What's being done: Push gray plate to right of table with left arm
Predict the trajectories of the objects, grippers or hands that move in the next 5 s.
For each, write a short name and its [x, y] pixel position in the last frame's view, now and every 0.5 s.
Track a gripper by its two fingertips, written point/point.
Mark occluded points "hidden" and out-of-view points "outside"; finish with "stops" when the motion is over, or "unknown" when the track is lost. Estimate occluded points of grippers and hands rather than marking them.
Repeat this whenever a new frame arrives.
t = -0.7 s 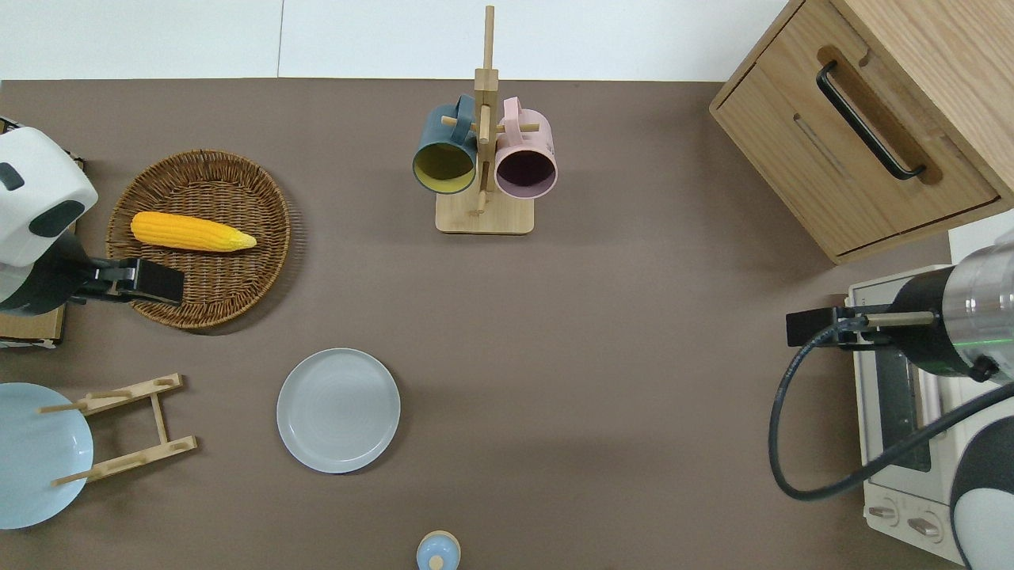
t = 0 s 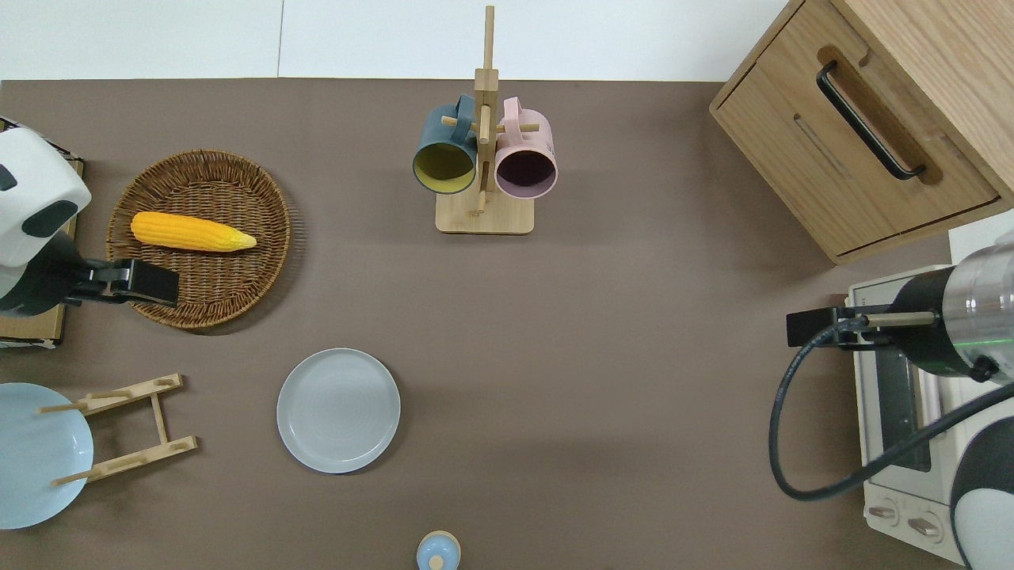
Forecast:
robot's left gripper: [173, 303]/[84, 303] [182, 321]/[93, 320] [198, 359]/[117, 361] [242, 369]/[176, 375] [266, 402]/[204, 409] [294, 422]/[239, 430] [305, 426]/[264, 431] [306, 425]/[268, 431] [297, 426]/[280, 429] [290, 425]/[288, 425] [300, 426]/[298, 426]

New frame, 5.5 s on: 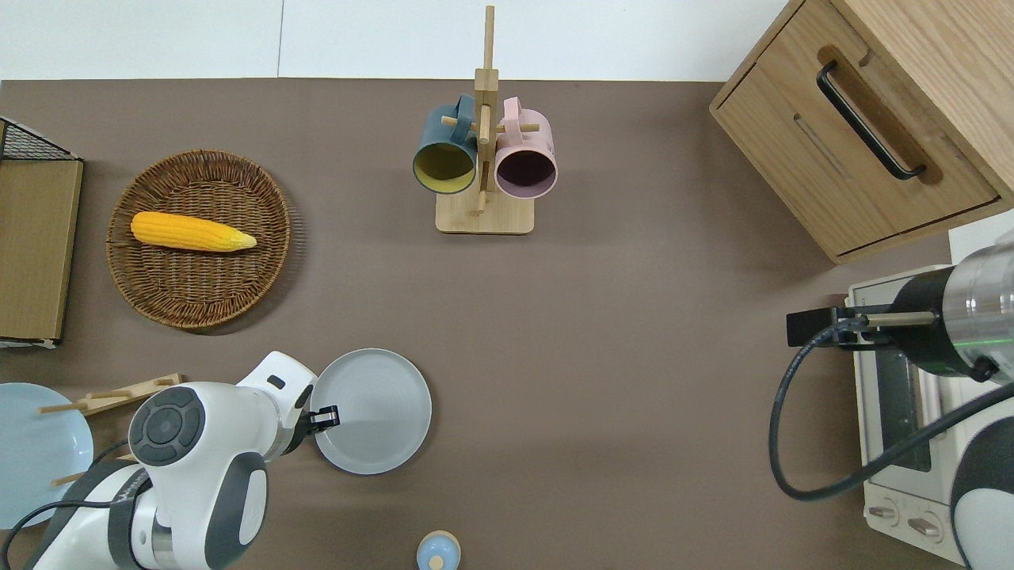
gray plate: [371, 412] [434, 415] [463, 412] [492, 409] [531, 406] [555, 403] [575, 398] stops
robot's left gripper: [329, 427]/[327, 427] [380, 432]/[379, 433] [418, 427]/[417, 428] [458, 427]/[456, 427] [490, 426]/[488, 426] [524, 425]/[523, 426] [535, 423]/[531, 425] [549, 417]/[519, 434] [511, 410]/[457, 441] [391, 365]/[326, 386] [283, 336]/[213, 344]

